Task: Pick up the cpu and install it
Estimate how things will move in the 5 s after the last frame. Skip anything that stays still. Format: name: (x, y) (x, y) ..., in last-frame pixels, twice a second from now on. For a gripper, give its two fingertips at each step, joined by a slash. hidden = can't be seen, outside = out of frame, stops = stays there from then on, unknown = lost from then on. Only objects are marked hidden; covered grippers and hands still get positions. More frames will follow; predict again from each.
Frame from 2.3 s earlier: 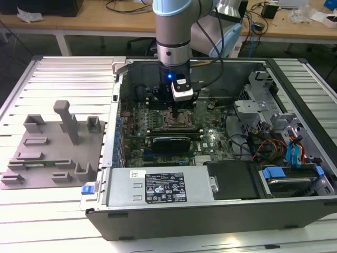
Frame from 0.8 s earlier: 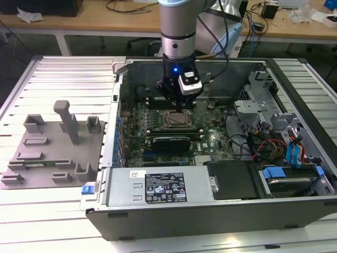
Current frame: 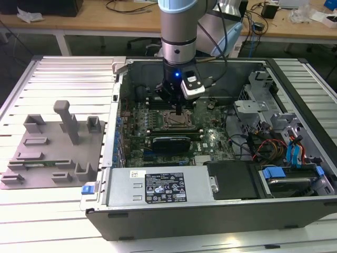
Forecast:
gripper: (179, 114)/(179, 114) (180, 111)/(179, 111) (180, 111)/(180, 111) (180, 109)/(180, 109) (180, 109)/(180, 109) (180, 109)/(180, 109) (180, 109)/(180, 109) (180, 109)/(180, 109) (181, 111)/(181, 111) (182, 119)/(182, 119) (182, 121)/(182, 121)

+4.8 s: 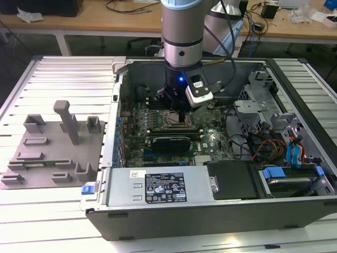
gripper: (182, 121)/(182, 121) (182, 122)/(182, 122) (180, 125)/(180, 125) (180, 125)/(180, 125) (180, 125)/(180, 125) (180, 125)/(180, 125) (178, 125)/(178, 125) (174, 126)/(174, 126) (170, 126)/(170, 126) stops

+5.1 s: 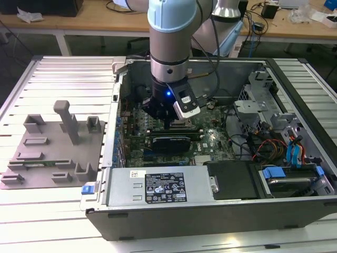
gripper: (167, 127)/(167, 127) (166, 126)/(166, 126) (165, 126)/(165, 126) (165, 127)/(164, 127) (163, 127)/(163, 127) (161, 128)/(161, 128) (161, 127)/(161, 127) (161, 127)/(161, 127) (161, 127)/(160, 127) (161, 124)/(161, 124) (161, 120)/(161, 120)

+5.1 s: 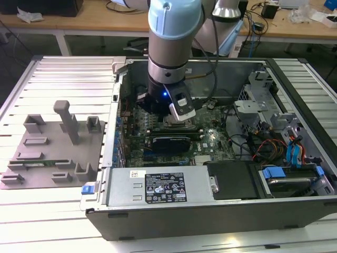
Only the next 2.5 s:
gripper: (161, 120)/(161, 120) (166, 120)/(165, 120) (175, 119)/(175, 119) (177, 115)/(176, 115) (179, 114)/(179, 114) (180, 111)/(180, 111)

